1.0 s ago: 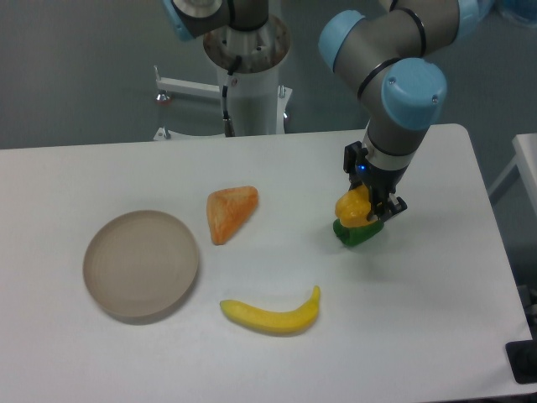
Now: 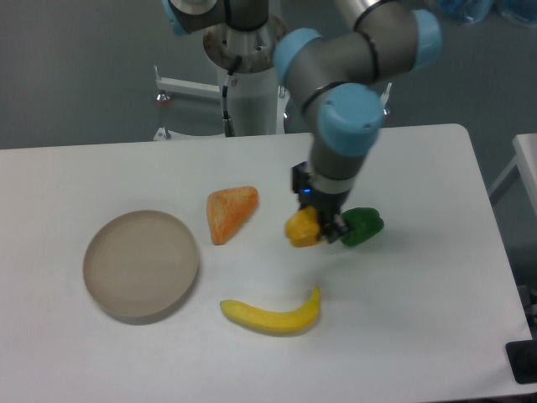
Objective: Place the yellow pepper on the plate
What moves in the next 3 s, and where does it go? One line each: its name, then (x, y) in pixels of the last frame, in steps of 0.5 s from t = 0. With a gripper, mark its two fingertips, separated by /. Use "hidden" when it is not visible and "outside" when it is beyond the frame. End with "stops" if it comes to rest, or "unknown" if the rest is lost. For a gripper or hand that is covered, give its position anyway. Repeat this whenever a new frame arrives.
yellow bell pepper: (306, 227) (234, 241) (161, 255) (144, 263) stops
gripper: (319, 232)/(309, 218) (233, 252)/(223, 238) (153, 254)/(145, 236) (152, 281)/(136, 243) (185, 270)/(163, 233) (267, 242)/(242, 205) (331, 227)/(310, 188)

